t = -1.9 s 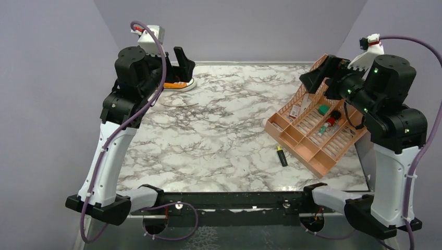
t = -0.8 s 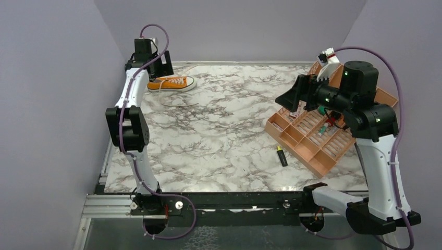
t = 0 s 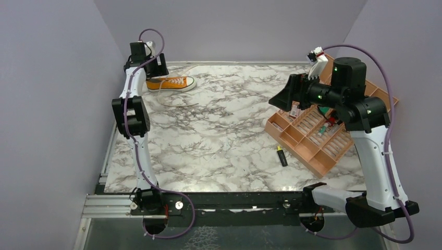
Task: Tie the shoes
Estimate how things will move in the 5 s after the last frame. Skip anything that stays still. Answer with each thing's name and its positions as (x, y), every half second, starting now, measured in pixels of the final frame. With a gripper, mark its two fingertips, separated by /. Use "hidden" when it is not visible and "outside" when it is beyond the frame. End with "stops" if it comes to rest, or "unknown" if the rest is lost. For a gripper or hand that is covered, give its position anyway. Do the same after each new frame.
orange sneaker with white laces: (171, 84) (173, 84) (181, 92) (183, 92) (190, 104) (194, 128) (197, 144) (200, 143) (204, 144) stops
robot's left gripper: (152, 76)/(167, 73) (162, 87)/(178, 87) (179, 104)/(194, 105) (183, 94)/(186, 94) (189, 102)/(190, 102) (205, 134)/(206, 134) (201, 141)/(202, 141) (205, 141)/(206, 140) (211, 146)/(215, 144) (202, 142)/(219, 137) (190, 139)/(205, 130)
robot's right gripper: (270, 100)/(287, 96) (274, 98)/(291, 95) (274, 99)/(290, 97) (276, 98)/(292, 95) (278, 98)/(296, 96) (257, 127)/(271, 131) (222, 133)/(233, 136) (214, 130)/(224, 130) (241, 130)/(241, 130) (250, 123)/(250, 123) (248, 124)/(248, 124)

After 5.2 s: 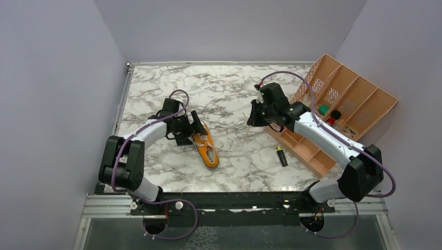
orange sneaker with white laces: (205, 145) (218, 146) (224, 146) stops
robot's left gripper: (193, 142)/(207, 133) (212, 147)/(226, 140) (205, 138)/(218, 132) (207, 148)/(211, 140) (211, 143)/(212, 139) (213, 142)/(213, 142) (219, 143)/(219, 143) (222, 138)/(222, 138) (221, 134)/(221, 134) (219, 137)/(219, 137) (219, 141)/(219, 141)
robot's right gripper: (248, 123)/(249, 123) (259, 118)/(259, 118) (268, 121)/(268, 121) (264, 120)/(265, 120) (265, 121)/(265, 121) (262, 121)/(262, 121) (240, 106)/(240, 106) (228, 101)/(229, 101) (254, 122)/(261, 121) (251, 152)/(251, 145) (243, 155)/(242, 148)

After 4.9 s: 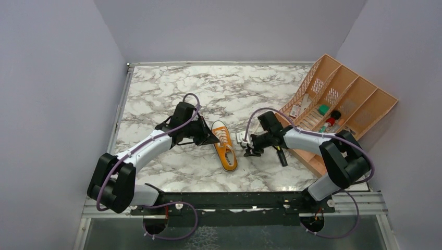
robot's left gripper: (219, 141)/(219, 141) (219, 142)/(219, 142) (218, 145)/(218, 145) (218, 144)/(219, 144) (219, 143)/(219, 143) (219, 143)/(219, 143) (222, 140)/(222, 139) (228, 141)/(229, 140) (230, 141)/(230, 141) (231, 138)/(232, 139) (230, 138)/(233, 140)
robot's right gripper: (244, 155)/(242, 148) (242, 143)/(242, 143) (241, 148)/(244, 135) (244, 155)/(244, 143) (241, 153)/(241, 143) (239, 146)/(239, 146) (239, 141)/(239, 141) (234, 139)/(234, 139) stops

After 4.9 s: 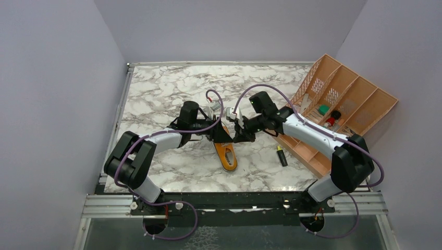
robot's right gripper: (233, 141)/(233, 141) (233, 138)/(233, 138) (234, 139)/(234, 139) (237, 137)/(238, 135) (233, 133)/(239, 124) (224, 105)/(234, 103) (204, 123)/(212, 121) (196, 129)/(202, 126) (198, 127)/(199, 126) (220, 103)/(220, 103) (235, 106)/(235, 106)

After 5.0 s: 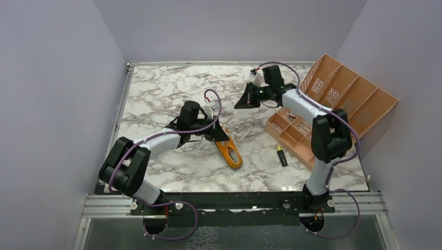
robot's left gripper: (230, 138)/(230, 138) (229, 138)/(229, 138) (230, 137)/(230, 137) (230, 137)/(230, 137) (230, 138)/(230, 138) (230, 138)/(230, 138) (230, 137)/(230, 137) (231, 138)/(231, 138) (230, 139)/(231, 139) (224, 141)/(230, 141) (211, 139)/(217, 137)
robot's right gripper: (236, 107)/(236, 107) (239, 118)/(239, 118) (230, 134)/(230, 134) (233, 143)/(233, 143) (234, 143)/(234, 143) (233, 143)/(233, 143) (234, 144)/(234, 144) (230, 148)/(230, 148) (226, 142)/(226, 142) stops

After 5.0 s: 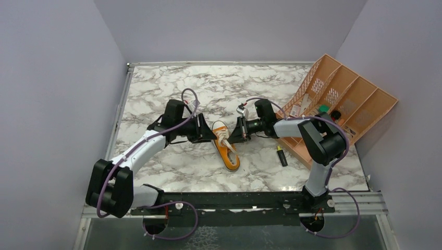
robot's left gripper: (212, 140)/(217, 138) (216, 140)/(220, 135) (225, 141)/(227, 138) (225, 140)/(225, 140) (220, 139)/(220, 139) (218, 143)/(218, 143) (209, 155)/(209, 155) (197, 162)/(197, 162) (184, 150)/(184, 150) (190, 135)/(190, 135) (212, 133)/(212, 133)
robot's right gripper: (226, 143)/(226, 143) (226, 142)/(226, 142) (226, 142)/(226, 142) (225, 140)/(227, 141) (236, 136)/(242, 134) (230, 146)/(235, 142) (236, 135)/(236, 135) (244, 128)/(244, 128) (245, 129)/(245, 129) (241, 136)/(241, 136) (236, 141)/(237, 141)

